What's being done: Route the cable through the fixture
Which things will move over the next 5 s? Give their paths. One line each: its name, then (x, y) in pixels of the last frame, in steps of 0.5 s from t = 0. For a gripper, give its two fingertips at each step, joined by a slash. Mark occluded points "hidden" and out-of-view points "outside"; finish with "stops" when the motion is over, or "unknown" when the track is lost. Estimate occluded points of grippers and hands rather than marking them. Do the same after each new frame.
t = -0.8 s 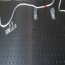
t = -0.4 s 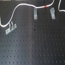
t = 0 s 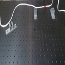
white cable with red marker: (33, 6) (33, 6) (33, 6) (33, 6) (33, 6) (33, 5) (33, 5) (33, 5) (33, 5) (33, 5) (32, 4)
robot gripper: outside outside (52, 7)/(51, 6) (51, 11)/(50, 10) (50, 11)/(50, 10) (50, 11)/(50, 10) (50, 11)/(49, 10) (49, 12)/(49, 10) (49, 12)/(50, 11) (48, 12)/(48, 11) (45, 13)/(46, 11)

